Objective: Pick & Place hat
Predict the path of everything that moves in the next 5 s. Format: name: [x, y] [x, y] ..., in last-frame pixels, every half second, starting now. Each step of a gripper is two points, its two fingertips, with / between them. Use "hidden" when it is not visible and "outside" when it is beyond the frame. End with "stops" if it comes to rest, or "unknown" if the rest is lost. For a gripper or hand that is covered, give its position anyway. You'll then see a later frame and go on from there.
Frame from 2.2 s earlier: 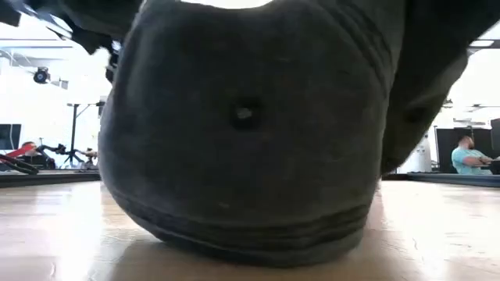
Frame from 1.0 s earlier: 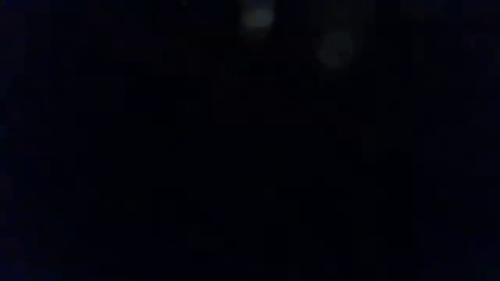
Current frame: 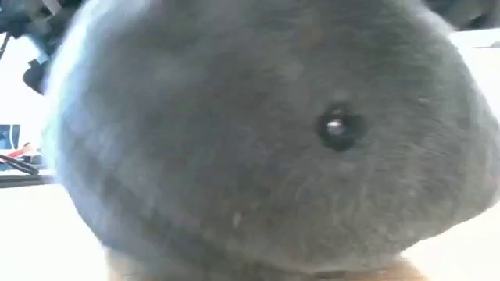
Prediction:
dark grey baseball cap: [266, 133] [254, 170] [260, 168] [262, 168] [262, 168] [281, 165] [286, 158] [281, 147] [276, 137] [283, 136] [315, 127]
robot's left gripper: [184, 182]/[178, 171] [168, 180]/[167, 152] [177, 113]/[172, 108] [130, 143]/[83, 153] [147, 188]/[104, 210] [173, 186]/[160, 203] [180, 180]/[180, 180] [123, 172]/[123, 172] [146, 139]/[146, 139] [162, 128]/[162, 128] [153, 131]/[153, 131]
robot's right gripper: [325, 88]/[363, 104] [290, 175]/[313, 174] [286, 92]/[305, 100] [339, 68]/[357, 86] [347, 80]/[364, 96] [325, 75]/[354, 97] [370, 57]/[401, 71] [346, 82]/[384, 108] [299, 115]/[330, 143] [412, 97]/[427, 105] outside/[484, 124]

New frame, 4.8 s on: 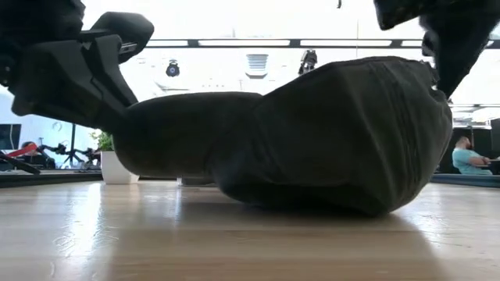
dark grey baseball cap: [293, 139] [348, 109] [340, 120] [331, 133] [319, 134] [299, 141] [274, 91] [235, 23] [222, 39] [220, 103] [215, 143]
robot's left gripper: [145, 138]/[145, 138] [196, 103]/[196, 103] [197, 97]/[197, 97] [174, 117]/[174, 117] [174, 108]/[174, 108] [159, 119]/[158, 119] [172, 80]/[172, 80] outside [197, 56]/[197, 56] [217, 85]/[217, 85] [224, 105]/[224, 105]
robot's right gripper: [448, 98]/[448, 102] [414, 148]/[407, 150] [295, 142]/[297, 144] [380, 80]/[378, 85] [322, 176]/[321, 180] [280, 139]/[281, 143] [325, 31]/[326, 38] [352, 34]/[354, 39] [383, 39]/[387, 41] [398, 35]/[402, 36] [397, 15]/[400, 17]

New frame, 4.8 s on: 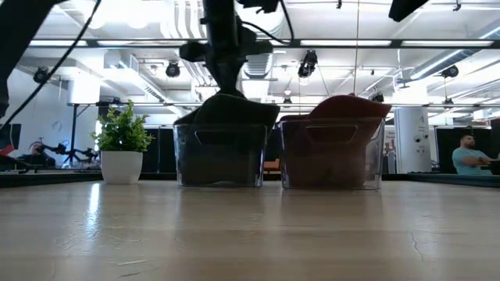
dark grey baseball cap: [219, 142] [210, 145] [201, 148] [199, 148] [199, 148] [199, 148] [197, 149] [193, 150] [196, 150] [217, 150] [220, 150]
clear bin with dark grey caps: [220, 155] [208, 156] [195, 156] [192, 156] [192, 156] [192, 156] [184, 156] [171, 156] [170, 156] [197, 157] [202, 157]
robot's left gripper: [226, 98]/[226, 98] [227, 117]/[227, 117] [215, 109]/[216, 109] [212, 111]/[218, 112] [213, 85]/[221, 85] [238, 116]/[244, 117] [224, 148]/[230, 148] [217, 148]/[222, 149] [213, 150]/[219, 151] [236, 149]/[242, 149] [238, 124]/[244, 124]
robot's right gripper: [392, 19]/[395, 21] [407, 25]/[409, 27] [415, 43]/[417, 44] [412, 43]/[414, 45] [415, 52]/[417, 54] [363, 68]/[366, 70] [360, 79]/[363, 80] [360, 80]/[364, 82] [363, 82]/[367, 83] [368, 85]/[371, 86] [369, 87]/[373, 88]

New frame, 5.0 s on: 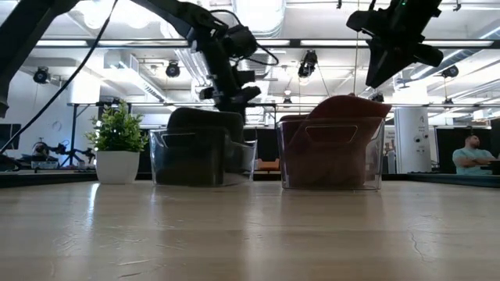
dark grey baseball cap: [220, 150] [220, 150] [219, 150] [230, 150] [230, 150] [230, 150] [228, 150] [229, 150] [233, 150] stops
clear bin with dark grey caps: [202, 157] [205, 157] [208, 157] [227, 156] [229, 156] [228, 156] [227, 156] [228, 156] [232, 157] stops
clear bin with red caps: [331, 153] [331, 153] [331, 153] [331, 153] [331, 153] [329, 153] [324, 155] stops
robot's left gripper: [238, 124]/[244, 124] [199, 132]/[202, 135] [205, 154]/[209, 156] [228, 141]/[233, 142] [217, 102]/[221, 102] [183, 107]/[187, 107] [162, 127]/[166, 127] [175, 145]/[179, 146] [181, 143]/[185, 144] [175, 89]/[179, 85] outside
robot's right gripper: [369, 87]/[373, 88] [376, 90]/[379, 91] [377, 91]/[380, 92] [377, 91]/[380, 92] [428, 125]/[428, 126] [403, 153]/[405, 155] [373, 148]/[376, 149] [366, 147]/[370, 149] [372, 137]/[375, 139] [404, 101]/[405, 104] [432, 5]/[428, 13]

